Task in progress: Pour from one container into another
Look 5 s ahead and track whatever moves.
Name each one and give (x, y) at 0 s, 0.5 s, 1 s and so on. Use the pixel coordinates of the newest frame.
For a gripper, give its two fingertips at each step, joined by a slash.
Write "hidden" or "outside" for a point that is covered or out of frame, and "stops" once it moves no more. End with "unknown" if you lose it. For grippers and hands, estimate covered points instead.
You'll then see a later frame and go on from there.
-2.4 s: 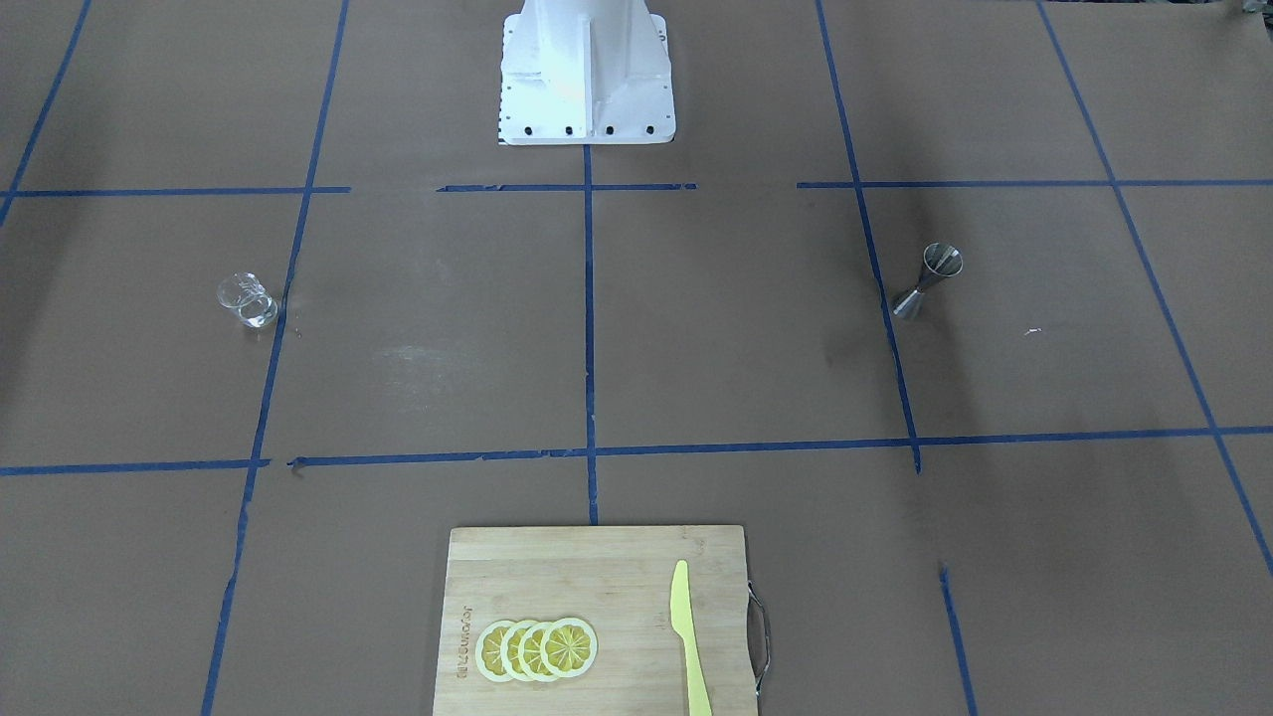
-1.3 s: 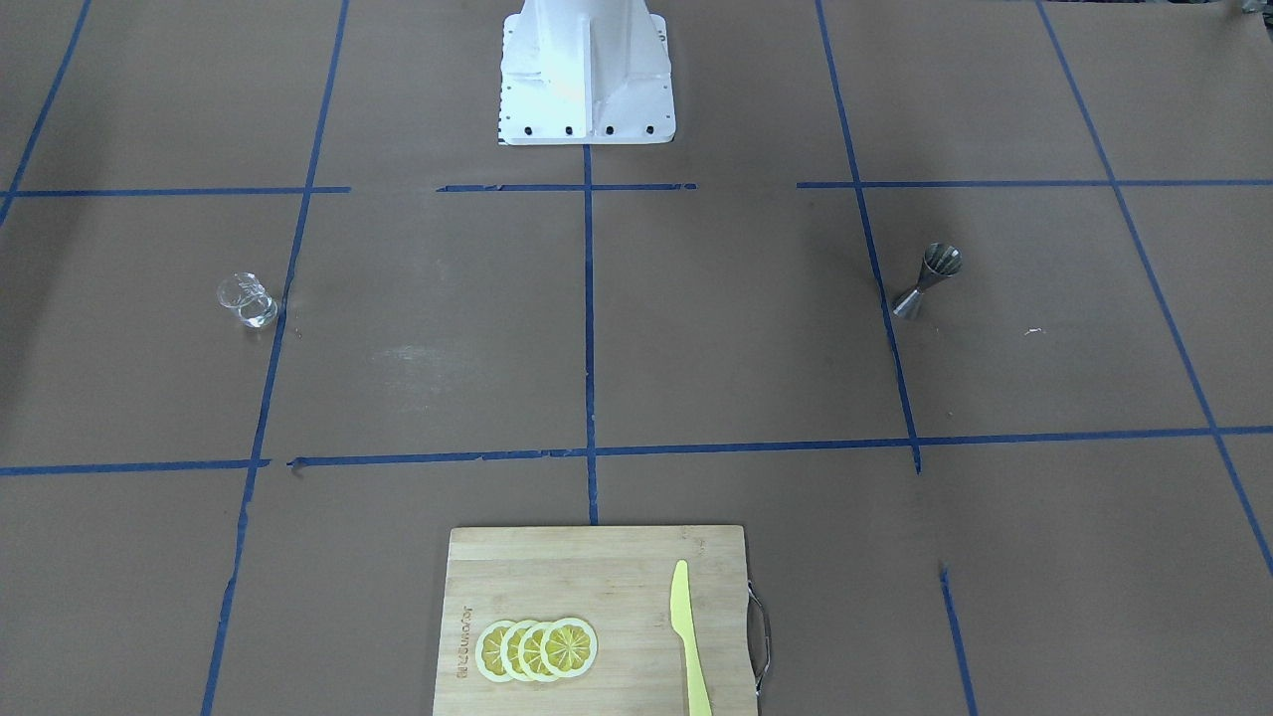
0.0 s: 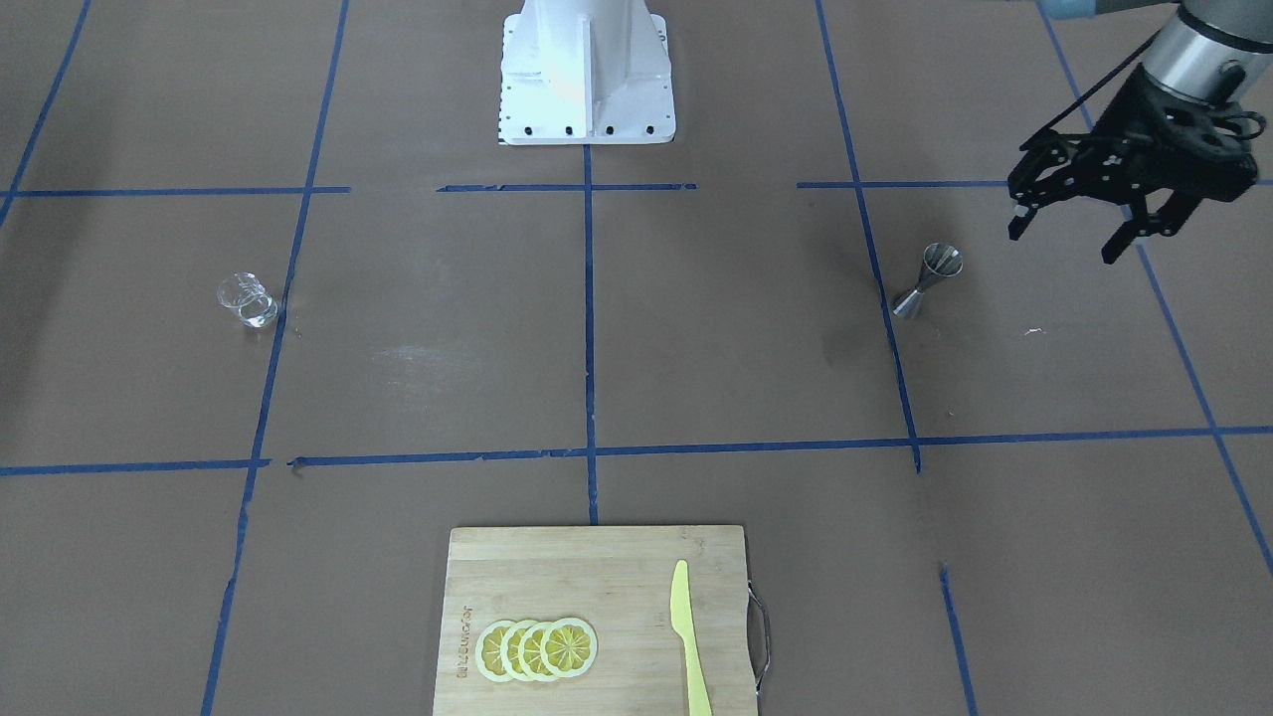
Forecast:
robot's left gripper: (1104, 259)/(1017, 236) (1022, 212)/(943, 197) (936, 186)/(864, 184) (930, 181)/(864, 190) (931, 162)/(864, 179) (900, 152)/(838, 174) (885, 168)/(833, 193) (891, 192)/(843, 215) (924, 204)/(874, 229) (934, 216)/(884, 244) (937, 224)/(888, 252)
robot's right gripper: outside outside outside outside outside outside outside (55, 237)/outside (117, 246)/(44, 250) (130, 235)/(57, 240) (151, 204)/(77, 206)

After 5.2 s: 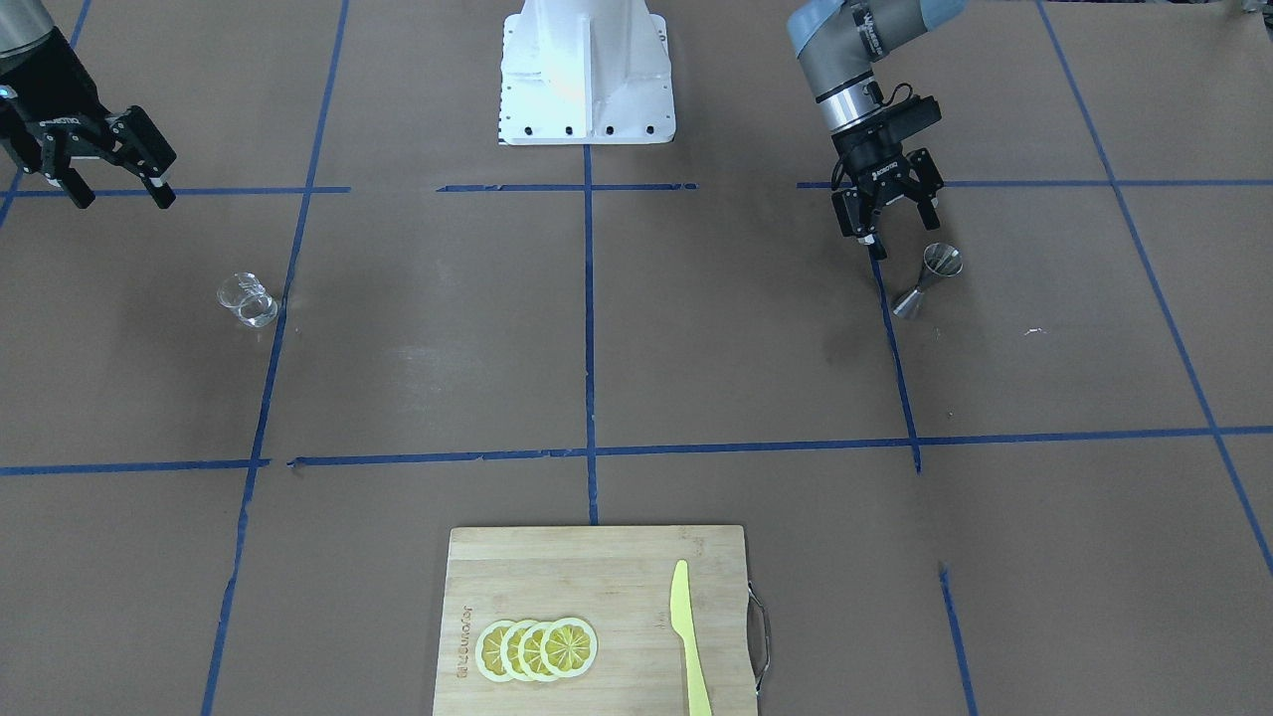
steel double-cone jigger: (927, 278) (927, 278) (927, 278) (927, 278) (927, 278) (927, 278) (936, 273) (949, 266) (919, 263) (875, 261) (824, 255)
robot's left gripper: (934, 230)/(885, 258) (933, 255)/(884, 282) (948, 269)/(902, 296) (946, 280)/(907, 303) (939, 289)/(910, 306) (946, 293)/(917, 311) (946, 300)/(929, 311) (959, 296)/(946, 304) (947, 293)/(934, 300) (886, 294)/(870, 300) (825, 291)/(807, 294)
robot's right gripper: (160, 203)/(85, 203) (185, 207)/(110, 203) (205, 205)/(133, 200) (216, 204)/(145, 198) (220, 203)/(149, 198) (222, 202)/(151, 197) (222, 202)/(152, 196) (225, 199)/(154, 194) (251, 204)/(179, 199) (278, 198)/(207, 196) (277, 205)/(205, 202)

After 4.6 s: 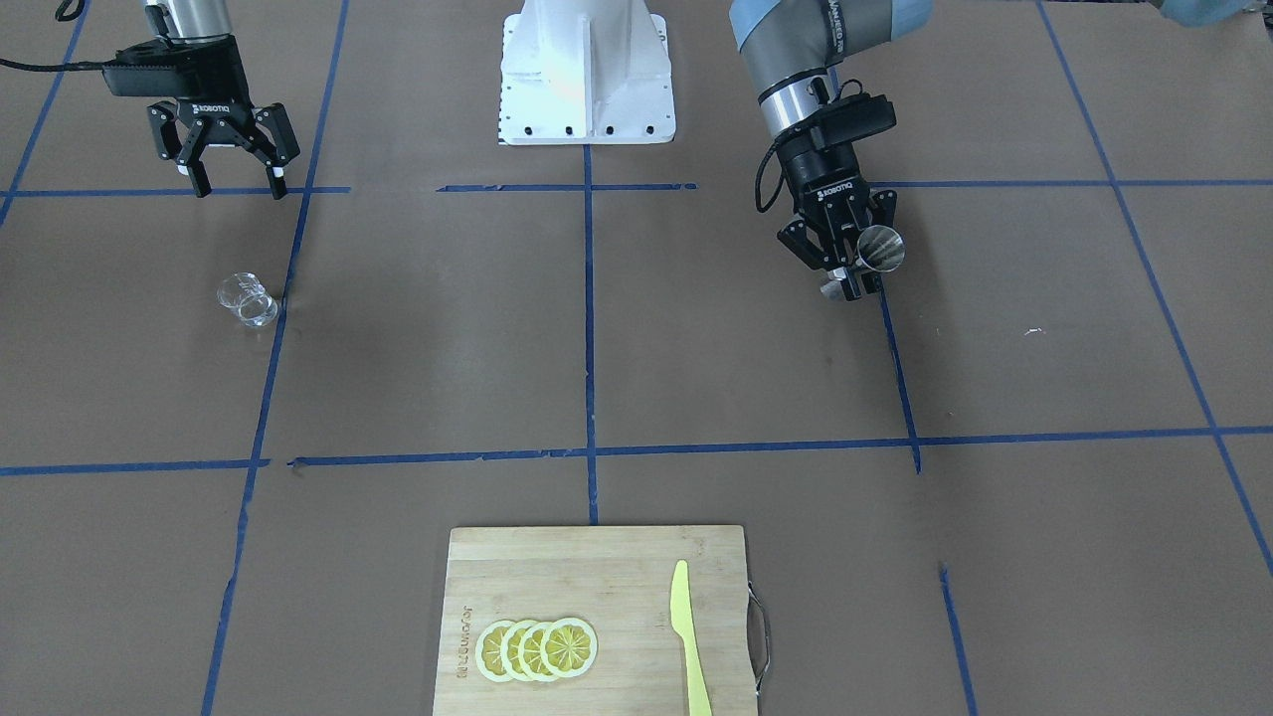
steel double-cone jigger: (865, 261) (814, 253) (762, 246) (746, 243) stops
robot's left gripper: (875, 294)/(859, 300) (806, 290)/(787, 291) (754, 286)/(736, 283) (742, 284)/(724, 281) (744, 286)/(726, 283) stops
robot's right gripper: (280, 198)/(209, 196) (274, 208)/(202, 205) (264, 223)/(191, 219) (266, 241)/(192, 236) (285, 260)/(211, 256) (296, 273)/(222, 268) (288, 282)/(215, 276) (276, 293)/(203, 285) (287, 307)/(215, 298) (284, 315)/(213, 305) (283, 318)/(219, 309)

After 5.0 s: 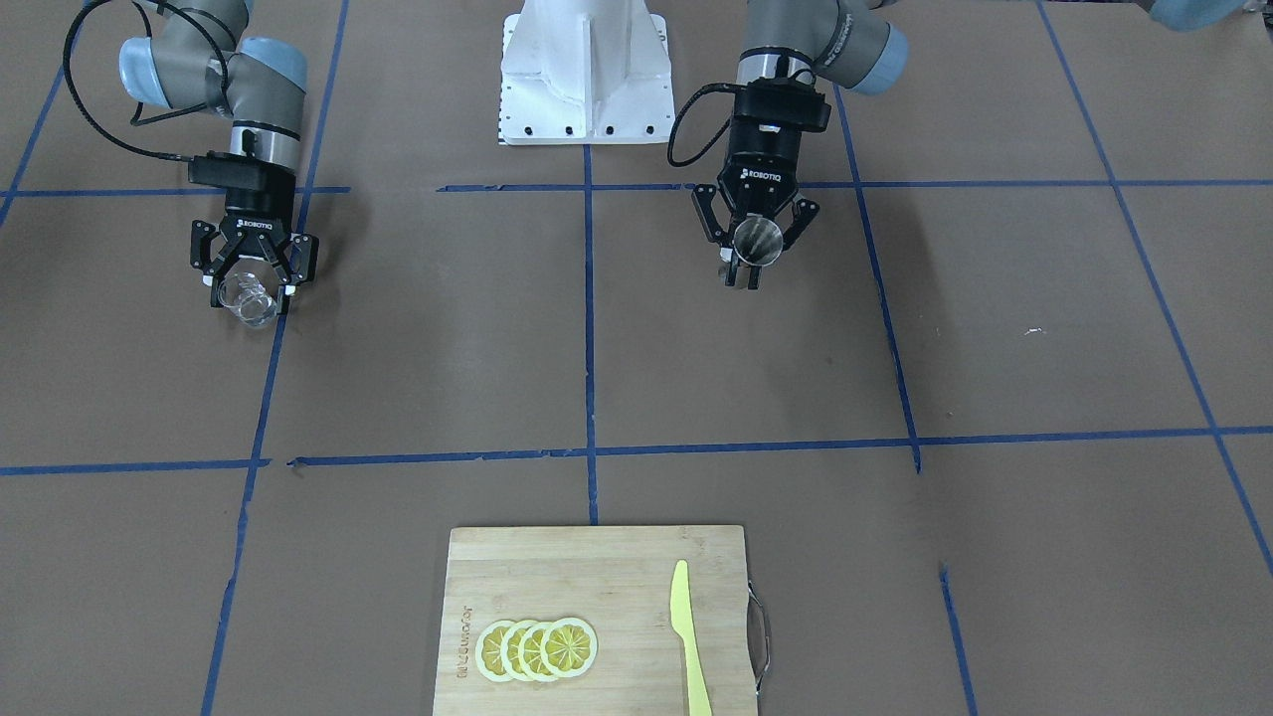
clear glass measuring cup: (249, 302) (253, 298) (258, 294) (276, 292) (310, 285) (346, 265) (383, 245) (404, 236) (424, 228) (443, 220) (461, 217)
steel double-cone jigger: (750, 249) (747, 249) (744, 249) (725, 241) (686, 225) (644, 209) (601, 193) (580, 206) (563, 223) (546, 239) (539, 241)
robot's left gripper: (751, 290)/(732, 287) (750, 289)/(732, 286) (749, 289)/(731, 286) (724, 284)/(707, 281) (682, 262)/(667, 256) (637, 254)/(623, 247) (592, 229)/(580, 219) (563, 239)/(551, 228) (546, 261)/(535, 249) (542, 273)/(531, 261) (532, 273)/(521, 261)
robot's right gripper: (283, 318)/(219, 309) (271, 322)/(230, 317) (279, 319)/(240, 317) (290, 315)/(246, 316) (332, 316)/(284, 320) (373, 295)/(321, 301) (413, 267)/(359, 274) (421, 248)/(369, 256) (438, 247)/(390, 254) (460, 244)/(417, 250) (477, 241)/(438, 245)

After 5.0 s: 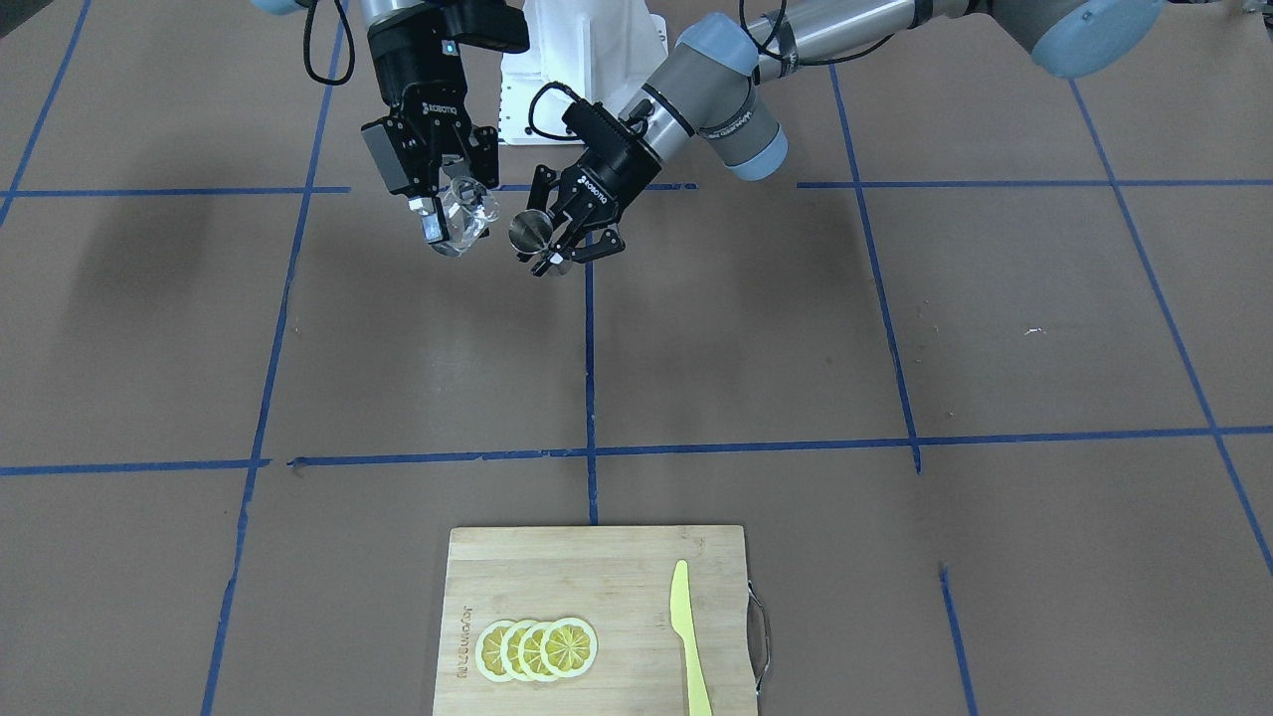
robot's right gripper: (477, 241)/(438, 245) (481, 243)/(445, 246) (489, 241)/(457, 241) (491, 240)/(461, 239) (484, 241)/(457, 236) (481, 241)/(455, 236) (479, 240)/(454, 234) (488, 234)/(465, 226) (487, 233)/(465, 223) stops

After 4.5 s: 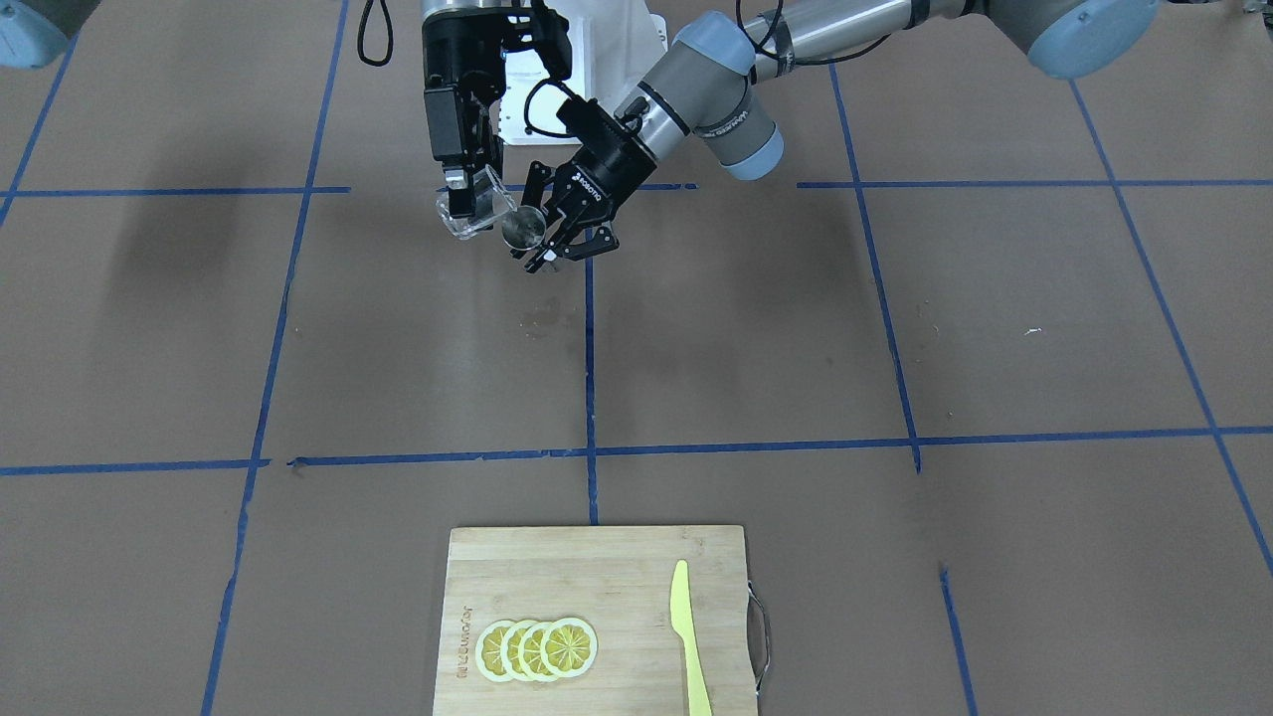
clear glass measuring cup: (475, 205) (477, 202) (478, 200) (479, 199) (481, 199) (483, 199) (484, 197) (485, 194) (485, 186) (485, 170) (485, 154)
robot's right gripper: (483, 232)/(463, 221) (484, 228)/(466, 215) (488, 226)/(469, 213) (488, 225)/(471, 211) (491, 224)/(477, 207) (488, 229)/(477, 211) (487, 229)/(477, 210) (489, 223)/(476, 203) (496, 220)/(474, 201) (509, 206)/(476, 188) (513, 178)/(461, 168)

